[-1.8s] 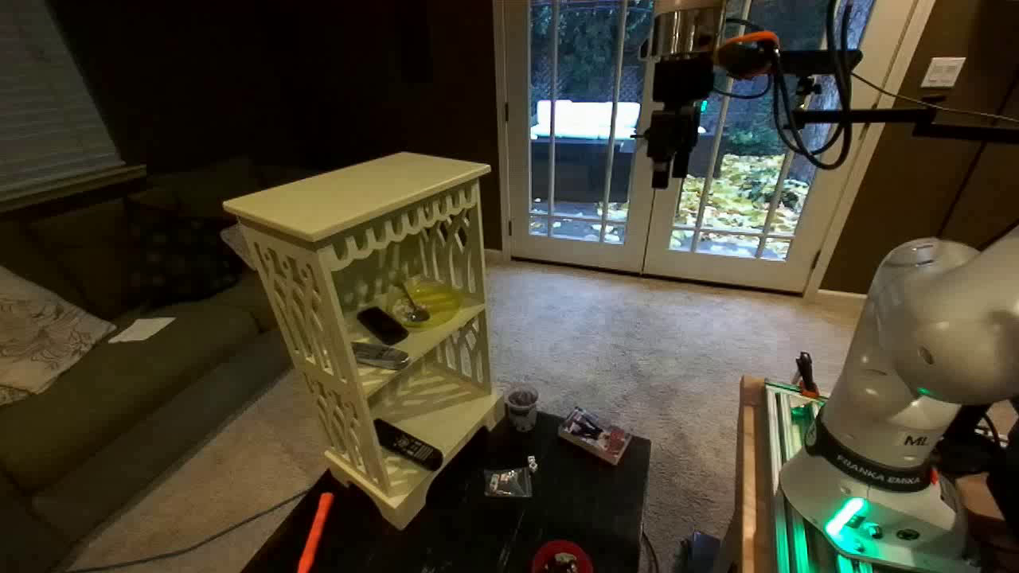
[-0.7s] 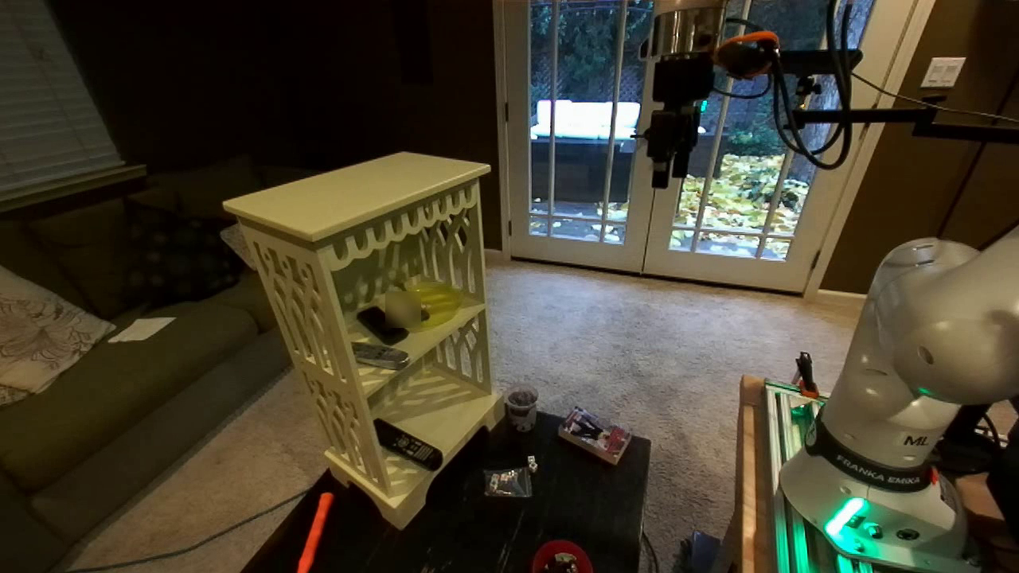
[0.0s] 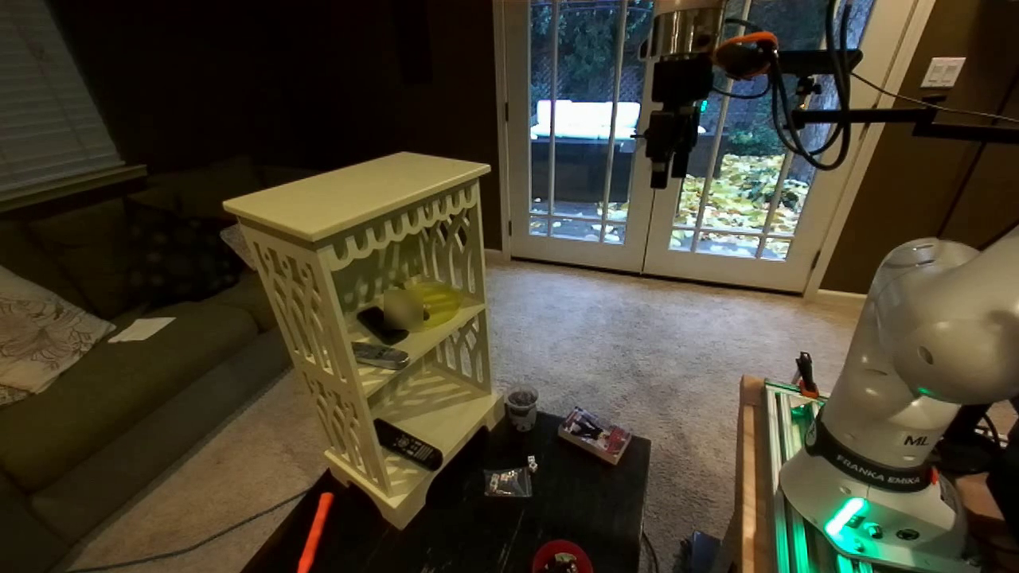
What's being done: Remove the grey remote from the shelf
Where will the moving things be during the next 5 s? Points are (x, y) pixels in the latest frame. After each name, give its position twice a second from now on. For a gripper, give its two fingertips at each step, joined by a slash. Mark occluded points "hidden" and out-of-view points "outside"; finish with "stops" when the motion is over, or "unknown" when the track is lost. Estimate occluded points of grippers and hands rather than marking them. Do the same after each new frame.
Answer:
gripper: (679, 176)/(659, 187) (634, 232)/(612, 245) (607, 278)/(587, 292) (557, 270)/(529, 282) (510, 304)/(481, 329) (501, 301)/(473, 324) (489, 303)/(462, 323) (480, 322)/(454, 343) (474, 310)/(446, 327) (435, 350)/(405, 371) (423, 347)/(393, 369)

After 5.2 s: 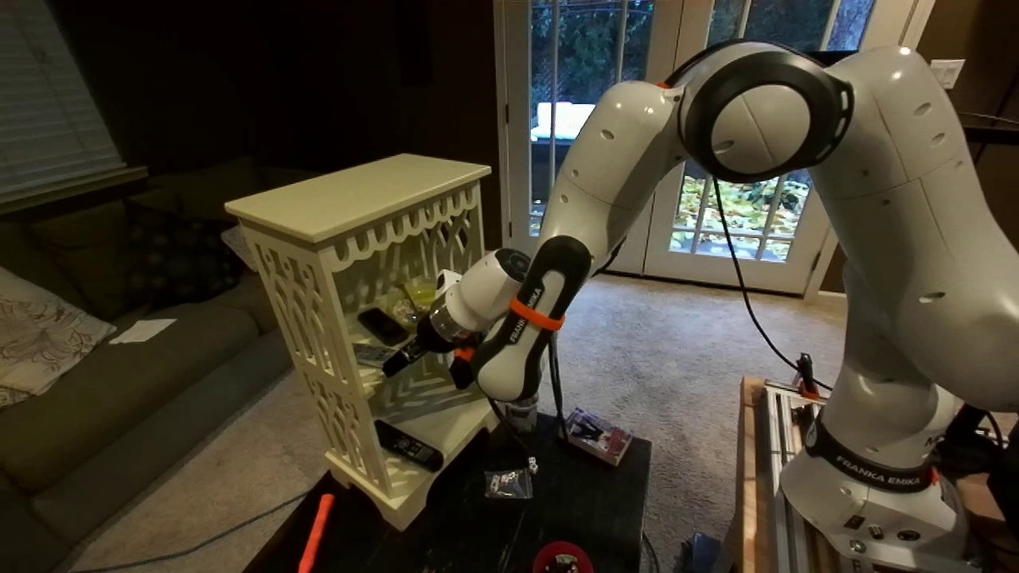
grey remote: (374, 355) (374, 355) (374, 355) (373, 356) (424, 370) (476, 402) (522, 473) (513, 482) (504, 492) (503, 506) (518, 514)
gripper: (416, 348)/(386, 370) (409, 347)/(381, 367) (397, 359)/(382, 370) (394, 361)/(380, 372) (452, 352)/(438, 363) (518, 396)/(508, 410) (557, 452)/(550, 468) (521, 447)/(511, 458) (519, 442)/(513, 456) (543, 492)/(547, 508) (552, 500)/(556, 516)

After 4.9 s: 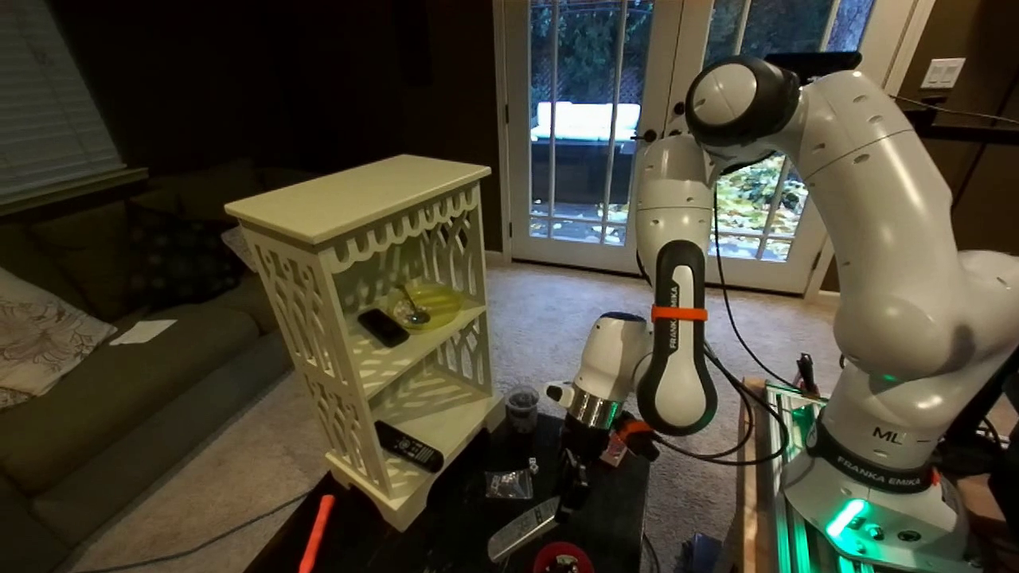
grey remote: (525, 527) (499, 478) (492, 501) (502, 528) (525, 541) (546, 551) (545, 541) (549, 548) stops
gripper: (554, 501)/(558, 517) (528, 464)/(530, 482) (517, 481)/(522, 501) (527, 505)/(537, 523) (538, 497)/(548, 515) (565, 525)/(579, 542) (564, 514)/(577, 530) (570, 524)/(583, 540) (574, 535)/(587, 550) (575, 534)/(587, 549) (582, 534)/(605, 561)

